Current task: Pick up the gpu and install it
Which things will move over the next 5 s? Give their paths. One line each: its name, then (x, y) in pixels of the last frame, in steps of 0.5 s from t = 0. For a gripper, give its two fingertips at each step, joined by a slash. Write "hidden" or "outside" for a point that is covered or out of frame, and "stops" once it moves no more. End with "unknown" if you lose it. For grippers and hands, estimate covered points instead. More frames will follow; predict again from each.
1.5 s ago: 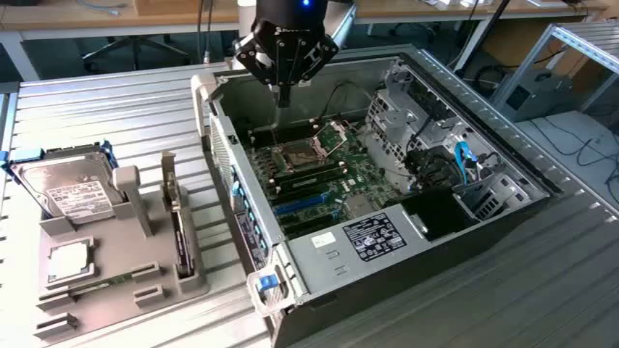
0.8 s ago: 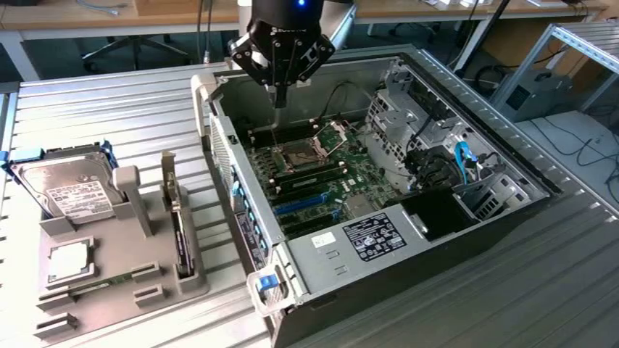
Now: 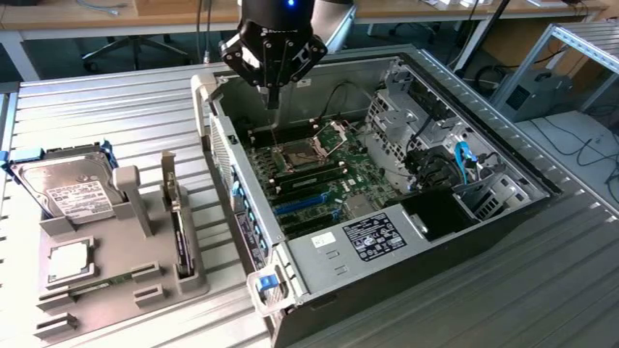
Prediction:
gripper: (272, 105)/(272, 105) (267, 106)/(266, 106) (261, 107)/(261, 107) (256, 108)/(256, 108) (252, 108)/(252, 108) (247, 109)/(246, 109) (239, 111)/(238, 111) (233, 112)/(233, 112) (229, 113)/(229, 113) (225, 115)/(225, 115) (222, 118)/(222, 118)

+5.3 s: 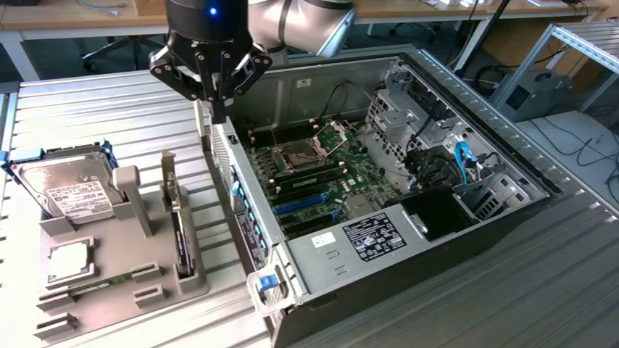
gripper: (220, 119)/(220, 119) (216, 122)/(215, 122) (212, 125)/(211, 125) (208, 129)/(207, 129) (205, 133)/(204, 133) (202, 137)/(201, 137) (199, 140)/(199, 141) (197, 145)/(197, 146) (196, 152)/(195, 152) (194, 157)/(194, 157) (192, 162)/(192, 162)

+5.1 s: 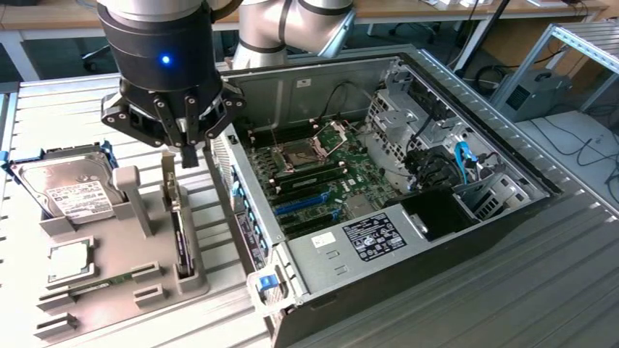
gripper: (192, 163)/(192, 163) (190, 167)/(190, 167) (189, 171)/(188, 171) (188, 171)/(188, 172) (188, 171)/(188, 172) (188, 171)/(187, 172) (198, 170)/(177, 173) (203, 168)/(172, 174) (198, 170)/(168, 176) (194, 173)/(164, 179) (191, 176)/(160, 182)

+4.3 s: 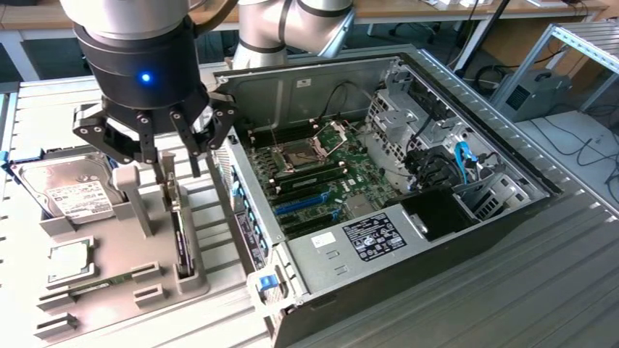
gripper: (195, 172)/(165, 178) (192, 175)/(161, 181) (189, 178)/(158, 184) (185, 180)/(154, 186) (181, 183)/(150, 189) (179, 190)/(148, 196) (179, 192)/(149, 198) (180, 195)/(150, 201) (180, 196)/(151, 203) stops

